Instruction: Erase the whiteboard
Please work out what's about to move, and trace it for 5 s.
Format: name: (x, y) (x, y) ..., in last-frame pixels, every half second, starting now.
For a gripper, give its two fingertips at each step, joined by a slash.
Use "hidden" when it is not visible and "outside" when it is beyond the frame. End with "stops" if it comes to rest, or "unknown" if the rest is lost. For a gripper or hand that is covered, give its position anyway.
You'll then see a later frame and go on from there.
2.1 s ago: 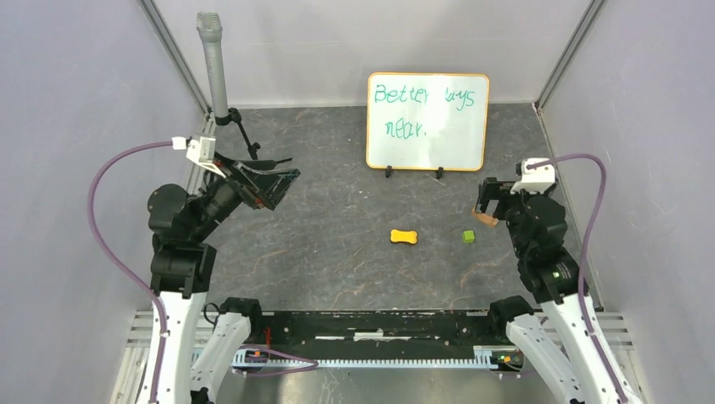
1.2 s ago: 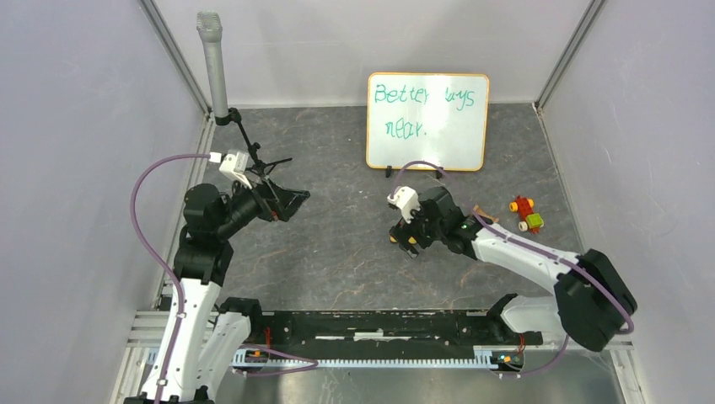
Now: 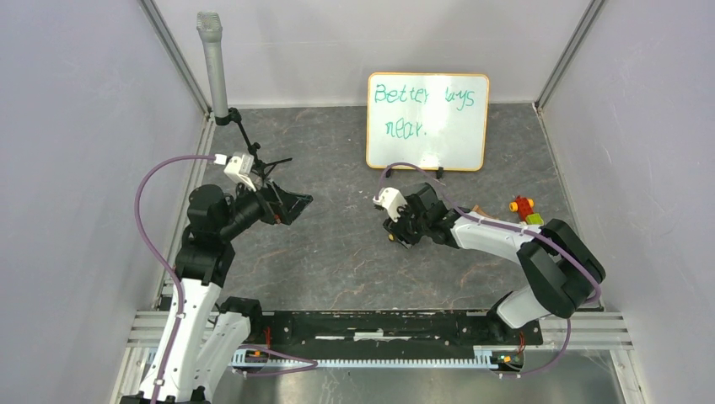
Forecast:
robot's left gripper: (288, 192)/(309, 195) (289, 192)/(310, 196) (289, 193)/(310, 196) (289, 193)/(310, 196) (307, 194)/(329, 198) (353, 156)/(375, 157) (353, 118)/(369, 114) (360, 130)/(370, 126) (364, 130)/(372, 127) stops
robot's right gripper: (394, 240)/(400, 230) (394, 242)/(400, 233) (394, 250)/(405, 232) (399, 244)/(406, 234) (404, 219)/(409, 214) (420, 134)/(428, 133) (405, 125)/(412, 123) (402, 127)/(409, 124) (401, 130)/(408, 128) (396, 127)/(403, 124) (391, 128)/(405, 123)

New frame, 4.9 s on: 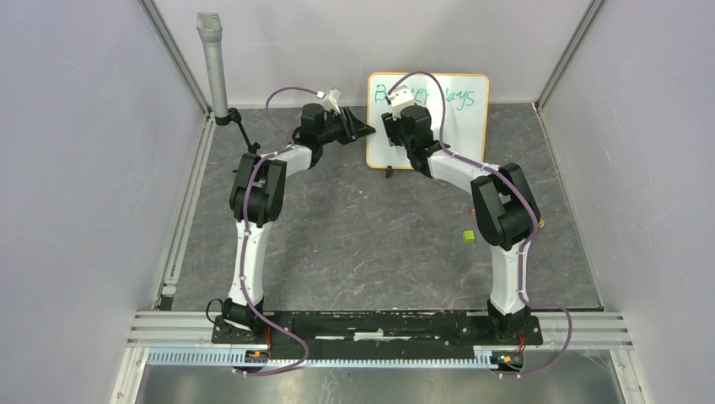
robot's right gripper: (391, 128)/(405, 123) (393, 127)/(402, 124) (395, 126)/(401, 124) (402, 130)/(408, 128) (430, 128)/(435, 128) (412, 122)/(417, 121) (387, 123)/(392, 122) (426, 123)/(431, 123) (381, 119)/(386, 118) (409, 117)/(414, 117) (386, 122)/(391, 120)

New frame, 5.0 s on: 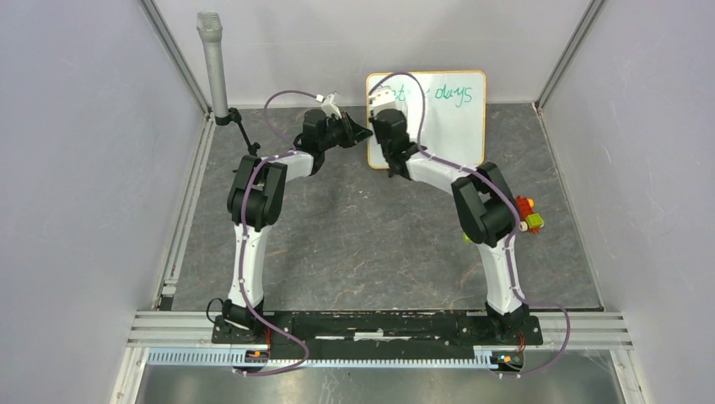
robot's left gripper: (368, 132)/(369, 132) (369, 132)/(369, 132) (368, 132)/(369, 132) (369, 132)/(369, 132) (370, 133)/(370, 133) (360, 121)/(371, 117) (364, 107)/(371, 105) (368, 111)/(373, 110) (372, 116)/(374, 115) stops
robot's right gripper: (383, 123)/(388, 121) (399, 128)/(404, 127) (398, 125)/(403, 124) (390, 115)/(397, 114) (388, 103)/(401, 100) (387, 101)/(408, 96) (388, 100)/(405, 96) (388, 98)/(403, 94) (390, 101)/(401, 98) (391, 99)/(399, 97) (396, 96)/(403, 94)

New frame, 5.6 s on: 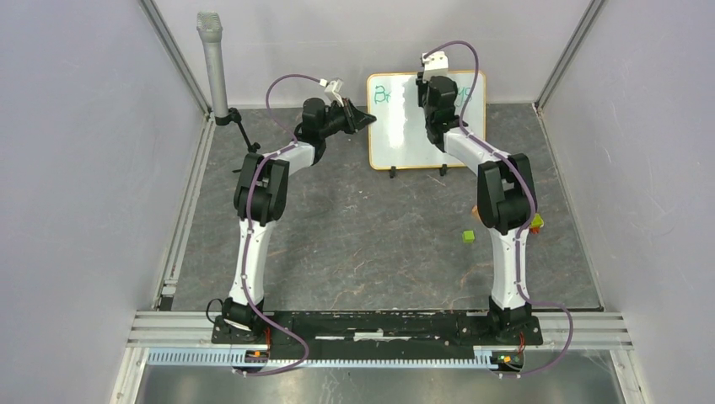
robot's right gripper: (422, 85)/(429, 84) (376, 88)/(383, 86) (406, 82)/(413, 81) (407, 77)/(413, 77) (373, 89)/(379, 87) (396, 85)/(402, 84) (378, 86)/(385, 84) (370, 78)/(377, 76) (388, 71)/(394, 70) (385, 74)/(392, 73) (372, 74)/(379, 73)

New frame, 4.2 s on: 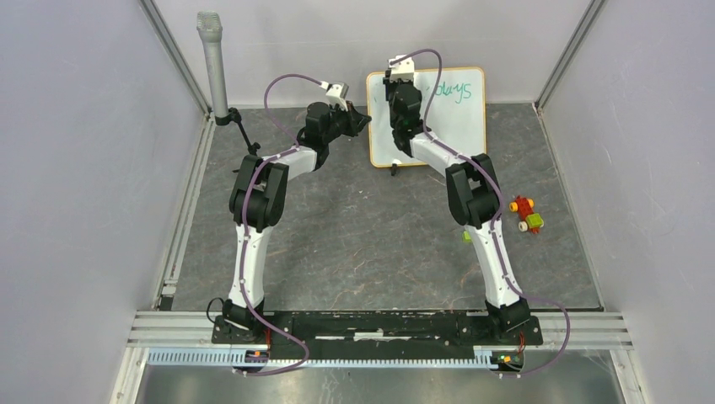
robot's right gripper: (394, 74)/(400, 73) (375, 74)/(382, 73) (381, 73)/(388, 72) (389, 70)/(396, 69) (374, 76)/(381, 74) (395, 74)/(402, 74) (397, 101)/(404, 99) (383, 90)/(398, 86) (387, 95)/(400, 92) (387, 98)/(395, 96) (376, 104)/(383, 101)

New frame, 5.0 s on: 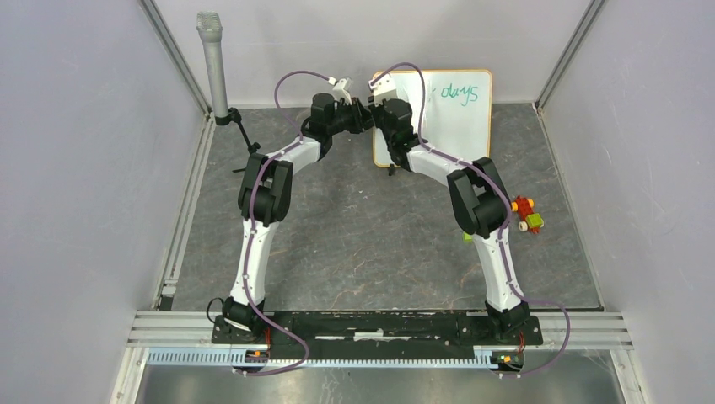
robot's right gripper: (376, 104)/(383, 102) (383, 100)/(391, 98) (381, 87)/(389, 85) (377, 83)/(384, 82) (382, 102)/(389, 100) (425, 87)/(432, 87) (439, 86)/(447, 86) (422, 91)/(429, 90) (454, 86)/(462, 86) (431, 78)/(439, 78) (448, 75)/(456, 76)

